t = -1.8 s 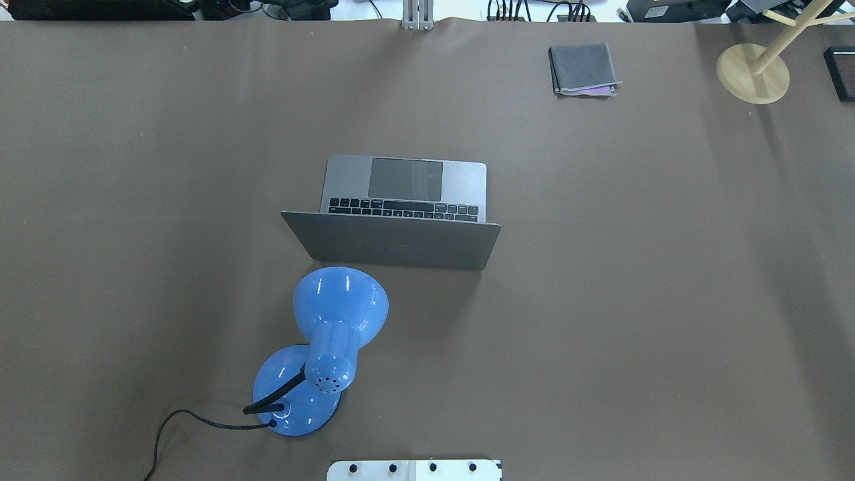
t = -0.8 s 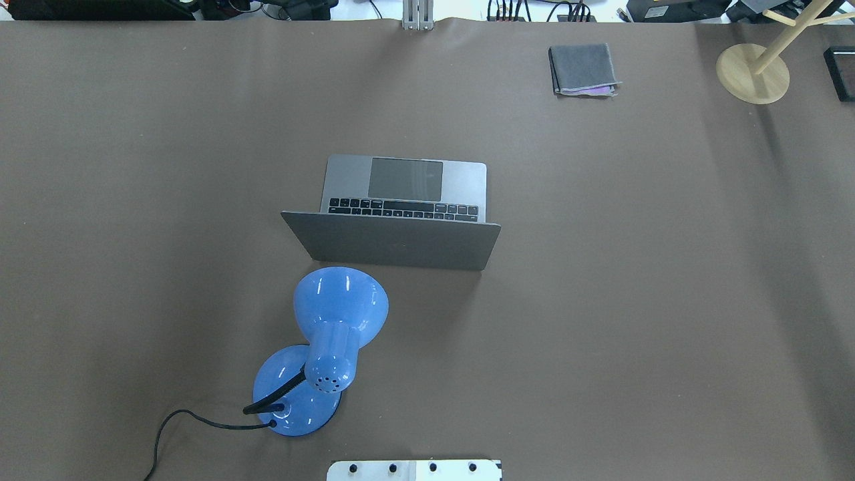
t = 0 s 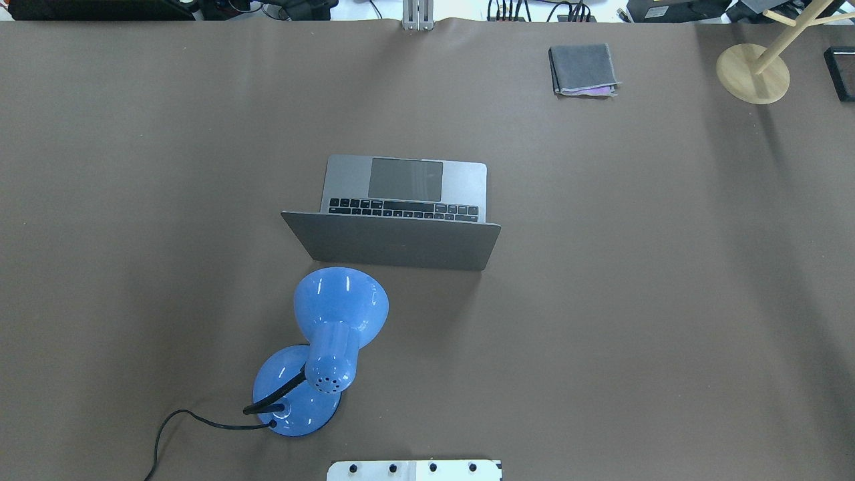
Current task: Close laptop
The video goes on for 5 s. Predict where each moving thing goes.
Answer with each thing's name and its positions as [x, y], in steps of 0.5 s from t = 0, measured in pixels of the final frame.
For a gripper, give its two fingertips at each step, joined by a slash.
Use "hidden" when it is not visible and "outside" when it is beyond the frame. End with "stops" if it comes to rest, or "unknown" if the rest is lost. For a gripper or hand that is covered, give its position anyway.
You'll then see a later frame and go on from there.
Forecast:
robot's left gripper: outside outside/[30, 165] [115, 205]/[142, 218] [203, 259]/[212, 261] [269, 268]/[269, 268] [290, 263]/[290, 263] [295, 260]/[295, 260] [307, 244]/[307, 244] [312, 230]/[312, 230] [321, 210]/[321, 210] [320, 188]/[320, 188]
robot's right gripper: outside [797, 209]/[835, 201] [666, 247]/[694, 247] [605, 296]/[608, 296] [534, 296]/[534, 296] [497, 282]/[497, 282] [476, 264]/[476, 264] [479, 246]/[479, 246] [482, 227]/[482, 227] [478, 209]/[478, 209] [478, 185]/[478, 185]

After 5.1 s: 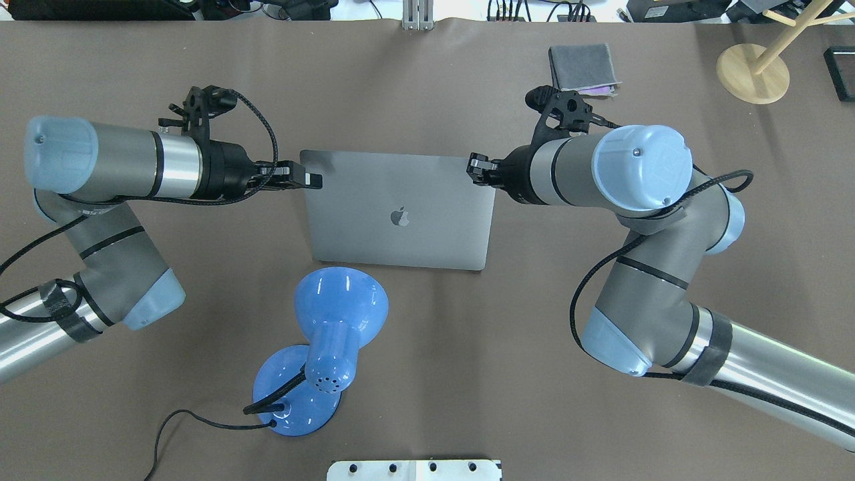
robot's left gripper: [321, 182]/[321, 182] [329, 159]/[329, 159] [326, 152]/[326, 152] [324, 163]/[324, 163] [329, 165]/[329, 165] [306, 165]/[321, 164] [191, 153]/[240, 163] [5, 124]/[55, 145] outside outside outside
robot's right gripper: [477, 178]/[477, 178] [477, 166]/[477, 166] [474, 164]/[474, 164] [472, 173]/[472, 173] [470, 177]/[470, 177] [484, 170]/[487, 171] [558, 169]/[598, 175] [729, 181]/[784, 178] outside outside outside

